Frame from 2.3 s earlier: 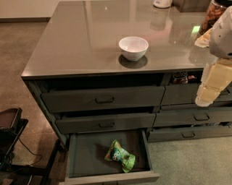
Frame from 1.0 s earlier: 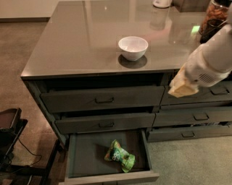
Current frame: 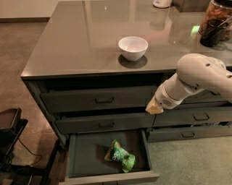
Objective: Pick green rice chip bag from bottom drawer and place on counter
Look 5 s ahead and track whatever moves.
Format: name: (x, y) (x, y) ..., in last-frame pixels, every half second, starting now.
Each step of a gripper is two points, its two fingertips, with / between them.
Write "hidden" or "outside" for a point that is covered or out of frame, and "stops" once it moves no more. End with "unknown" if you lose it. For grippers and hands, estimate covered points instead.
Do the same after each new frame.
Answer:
robot gripper: (146, 111)/(150, 105) (143, 118)/(146, 113) (135, 128)/(138, 124) (135, 132)/(138, 127) (136, 141)/(139, 137) (131, 151)/(134, 146) (129, 156)/(131, 151) (126, 160)/(129, 154) (120, 162)/(125, 155) (114, 166)/(124, 155) (111, 169)/(124, 156)

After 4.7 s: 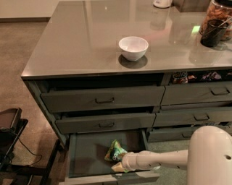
green rice chip bag: (120, 156) (120, 156) (120, 156) (120, 156) (120, 156) (120, 155) (119, 154) (119, 155) (121, 154) (124, 154) (129, 154)
robot gripper: (112, 168)/(123, 156) (111, 169)/(124, 156) (112, 168)/(124, 155) (113, 167)/(125, 154) (115, 165)/(125, 152) (116, 163)/(125, 151) (116, 162)/(123, 151) (117, 160)/(122, 152) (120, 160)/(124, 152) (125, 159)/(128, 151) (130, 159)/(132, 149)

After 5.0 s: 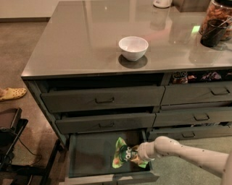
green rice chip bag: (129, 154) (130, 154) (131, 146) (133, 133) (134, 121) (134, 119) (135, 109) (137, 80) (141, 65) (138, 61) (125, 50)
robot gripper: (130, 159)/(132, 149) (131, 159)/(132, 149) (132, 151)/(134, 141) (135, 139)/(136, 128) (137, 128)/(139, 115) (137, 126)/(139, 113) (138, 117)/(140, 102) (140, 90)/(144, 72) (144, 76)/(149, 57) (140, 72)/(146, 53) (127, 61)/(133, 42)

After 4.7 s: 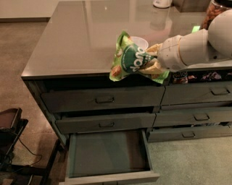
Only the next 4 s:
green rice chip bag: (136, 59) (119, 45) (104, 38) (90, 34) (76, 31) (78, 35) (80, 40) (81, 43) (80, 43)
robot gripper: (139, 70)/(145, 52) (122, 56)/(127, 37) (107, 48)/(112, 30) (94, 44)/(98, 26) (81, 40)/(84, 22) (82, 44)/(85, 27) (83, 48)/(86, 32) (84, 52)/(86, 35) (83, 57)/(85, 34)

